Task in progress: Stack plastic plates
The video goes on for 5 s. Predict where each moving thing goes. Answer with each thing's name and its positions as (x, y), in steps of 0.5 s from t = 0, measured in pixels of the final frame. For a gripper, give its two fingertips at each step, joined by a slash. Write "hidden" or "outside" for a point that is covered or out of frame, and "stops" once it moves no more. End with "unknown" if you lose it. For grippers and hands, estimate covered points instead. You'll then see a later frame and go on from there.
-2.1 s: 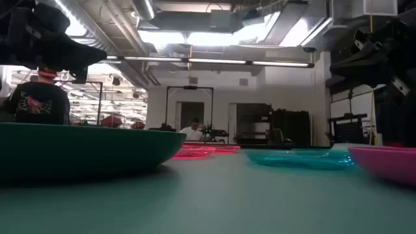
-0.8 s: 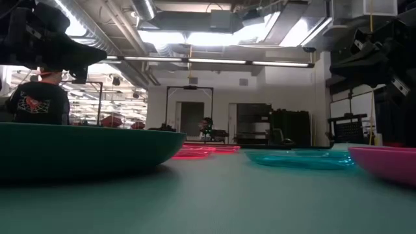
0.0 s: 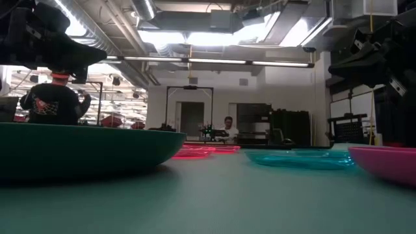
robot's right gripper: (330, 73)/(330, 72) (332, 70)/(331, 70) (330, 44)/(328, 45) (336, 23)/(329, 28) (342, 0)/(334, 8) outside/(316, 0) (323, 17)/(309, 24) (335, 56)/(317, 62) (388, 103)/(361, 107) outside/(397, 138) outside/(398, 139)

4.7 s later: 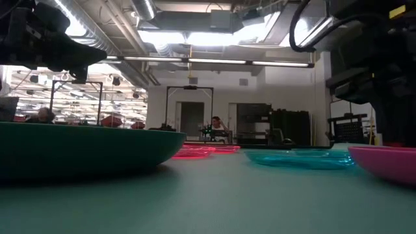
opaque pink plate: (403, 165) (403, 165) (403, 165) (402, 151) (400, 136) (403, 141) (412, 151) (391, 122) (362, 83) (334, 44) (164, 33)
robot's right gripper: outside/(398, 139) outside/(391, 138) (413, 149)/(387, 151) outside/(399, 173) outside/(404, 174) outside/(410, 174) outside outside (351, 96)/(351, 96) (252, 37)/(252, 37) (175, 38)/(175, 38)

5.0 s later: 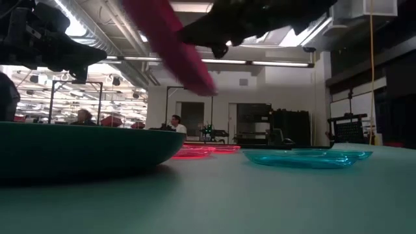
opaque pink plate: (164, 33) (107, 57) (89, 83) (93, 88) (95, 89) (91, 87) (86, 119) (79, 126) (78, 132) hidden hidden
robot's right gripper: (175, 38)/(175, 38) (150, 66)/(150, 66) (139, 90)/(139, 90) (144, 98)/(144, 98) (141, 96)/(141, 96) (140, 93)/(140, 93) (140, 93)/(140, 94) (139, 93)/(140, 95) (141, 74)/(141, 76) (199, 34)/(196, 36) (268, 34)/(263, 34)

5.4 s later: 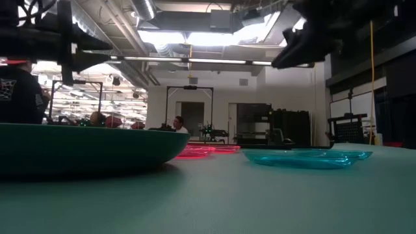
robot's left gripper: (111, 55)/(112, 46) (110, 41)/(111, 32) (109, 51)/(112, 43) (99, 84)/(103, 78) (94, 114)/(99, 113) (94, 128)/(97, 128) (96, 134)/(100, 134) (95, 143)/(98, 144) (94, 147)/(95, 147) (94, 146)/(95, 147) (95, 135)/(95, 135)

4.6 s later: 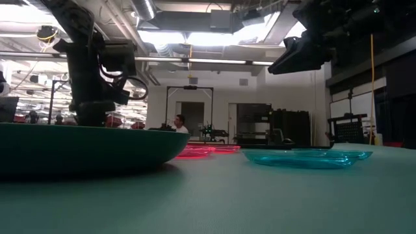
black plate: hidden (95, 133) (109, 100) (112, 83) (99, 92) (85, 100) (76, 114) (75, 130) stops
robot's left gripper: (94, 145)/(94, 146) (98, 127)/(98, 127) (127, 78)/(127, 78) (99, 41)/(99, 40) (55, 25)/(54, 25) (48, 90)/(47, 89) (43, 94)/(39, 93) (46, 96)/(35, 93) (51, 99)/(33, 95) (84, 93)/(75, 85) (140, 101)/(140, 95)

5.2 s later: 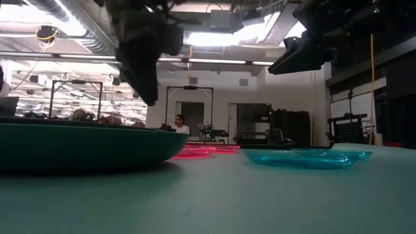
translucent pink plate: (183, 152) (183, 152) (183, 152) (183, 152) (183, 152) (183, 152) (184, 152) (185, 151) (186, 150) (191, 145) (193, 119)
robot's left gripper: (153, 105)/(155, 101) (162, 112)/(166, 109) (159, 125)/(163, 124) (158, 140)/(162, 139) (159, 143)/(164, 142) (159, 150)/(164, 150) (161, 150)/(165, 149) (163, 149)/(163, 149) (164, 149)/(164, 149) (169, 138)/(169, 138) (174, 113)/(174, 113)

